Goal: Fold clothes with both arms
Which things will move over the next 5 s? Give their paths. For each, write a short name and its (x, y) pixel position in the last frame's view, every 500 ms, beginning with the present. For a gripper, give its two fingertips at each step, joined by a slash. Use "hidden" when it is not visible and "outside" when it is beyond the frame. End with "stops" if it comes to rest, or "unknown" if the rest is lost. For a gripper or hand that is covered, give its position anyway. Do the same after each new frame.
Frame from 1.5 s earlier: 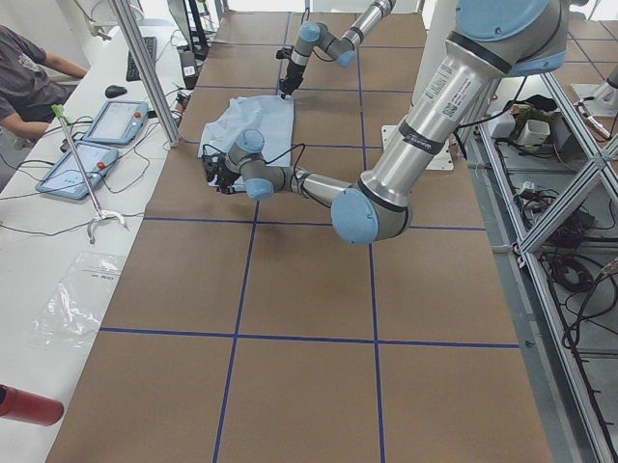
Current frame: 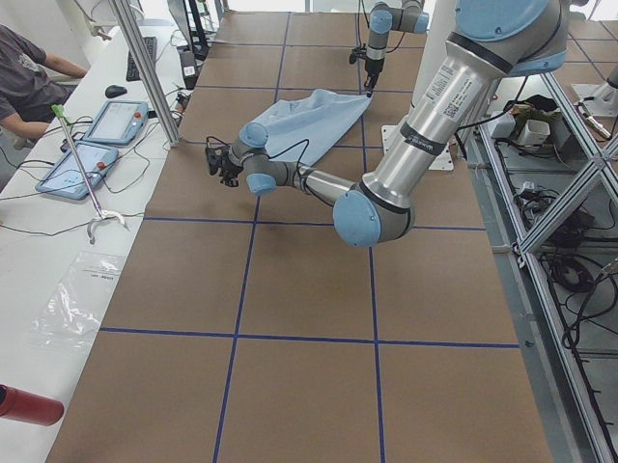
light blue shirt: (298, 128) (315, 125) (331, 122) (334, 123) (332, 123) (332, 123) (332, 123) (325, 128) (307, 139) (290, 150) (287, 151)
robot's left gripper: (222, 183)/(220, 178) (240, 176)/(238, 169) (275, 170)/(272, 161) (303, 175)/(297, 162) (315, 166)/(308, 154) (316, 169)/(310, 158) (314, 167)/(311, 163) (306, 167)/(306, 167) (260, 174)/(260, 174) (221, 166)/(221, 166) (213, 171)/(213, 169)
robot's right gripper: (361, 97)/(361, 97) (403, 98)/(404, 94) (391, 93)/(397, 83) (353, 75)/(365, 70) (333, 75)/(346, 70) (330, 79)/(343, 73) (330, 80)/(343, 74) (329, 80)/(341, 74) stops

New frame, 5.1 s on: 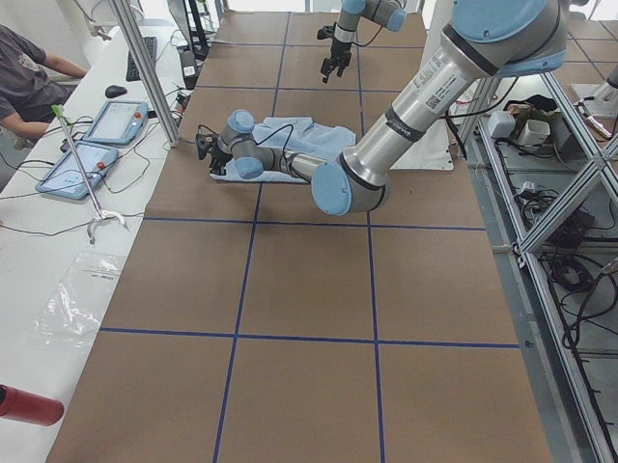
robot's left gripper: (212, 174)/(212, 169) (223, 178)/(222, 169) (227, 177)/(226, 168) (227, 175)/(226, 166) (227, 175)/(226, 165) (227, 176)/(226, 166) (227, 176)/(226, 166) (228, 175)/(227, 166) (233, 172)/(231, 162) (267, 166)/(263, 156) (310, 168)/(304, 157)
robot's right gripper: (324, 85)/(337, 79) (326, 106)/(341, 101) (331, 124)/(348, 121) (338, 133)/(355, 130) (341, 135)/(356, 132) (341, 136)/(356, 133) (345, 137)/(351, 136) (348, 135)/(349, 135) (348, 131)/(349, 131) (350, 127)/(350, 127) (350, 126)/(351, 126)

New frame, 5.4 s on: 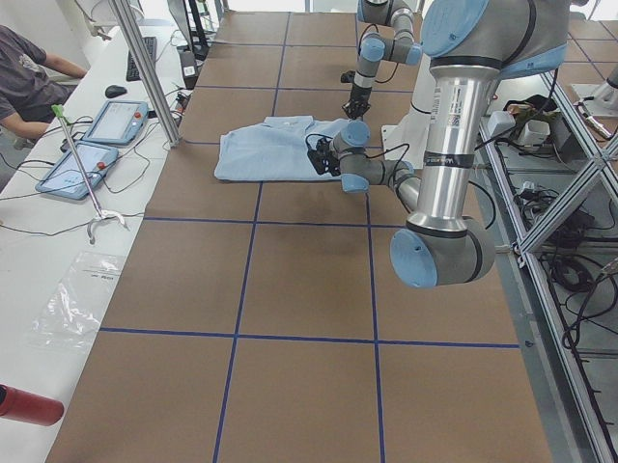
light blue shirt: (290, 150) (290, 150) (290, 150) (291, 150) (291, 150) (291, 150) (293, 149) (302, 146) (307, 142) (305, 140) (298, 140)
robot's left gripper: (324, 170)/(317, 157) (337, 175)/(328, 161) (343, 178)/(334, 165) (354, 177)/(346, 166) (362, 177)/(354, 167) (363, 176)/(357, 169) (360, 169)/(360, 169) (364, 152)/(364, 152) (371, 132)/(371, 132) (338, 118)/(338, 118) (299, 126)/(299, 126)
robot's right gripper: (351, 125)/(351, 125) (351, 125)/(351, 125) (351, 123)/(351, 123) (351, 122)/(352, 122) (352, 122)/(352, 122) (352, 122)/(352, 122) (351, 122)/(352, 122) (357, 115)/(358, 115) (369, 97)/(369, 97) (339, 88)/(340, 88) (303, 87)/(304, 87)

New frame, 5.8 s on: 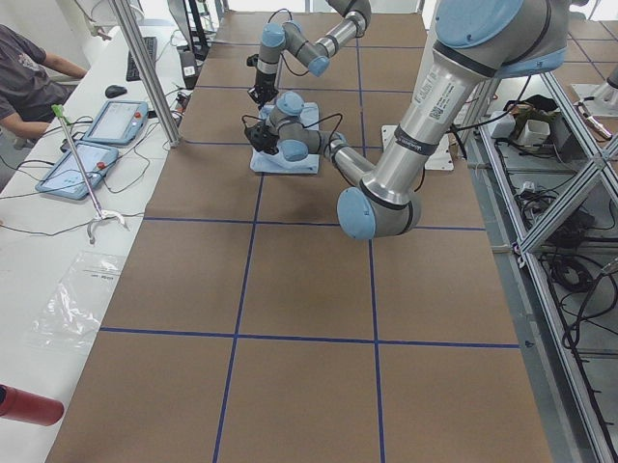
robot's left gripper: (262, 147)/(261, 147) (249, 162)/(249, 162) (245, 171)/(237, 154) (242, 181)/(238, 159) (229, 220)/(239, 198) (227, 258)/(244, 235) (247, 264)/(263, 239) (249, 275)/(265, 249) (241, 295)/(258, 269) (233, 302)/(249, 274) (235, 299)/(251, 270)
robot's right gripper: (263, 108)/(264, 108) (250, 118)/(251, 118) (236, 113)/(248, 109) (239, 91)/(252, 84) (256, 56)/(263, 48) (273, 35)/(276, 26) (281, 32)/(284, 23) (286, 25)/(288, 17) (294, 16)/(294, 8) stops

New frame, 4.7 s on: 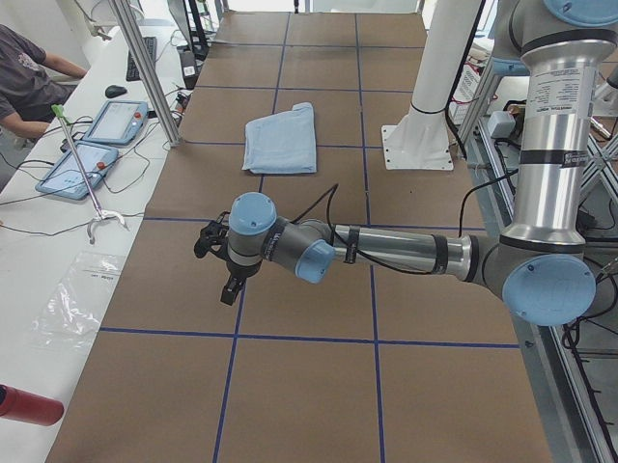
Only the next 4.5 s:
robot's left gripper: (232, 301)/(248, 272) (237, 300)/(252, 270) (236, 299)/(252, 269) (238, 297)/(253, 266) (249, 298)/(264, 267) stops

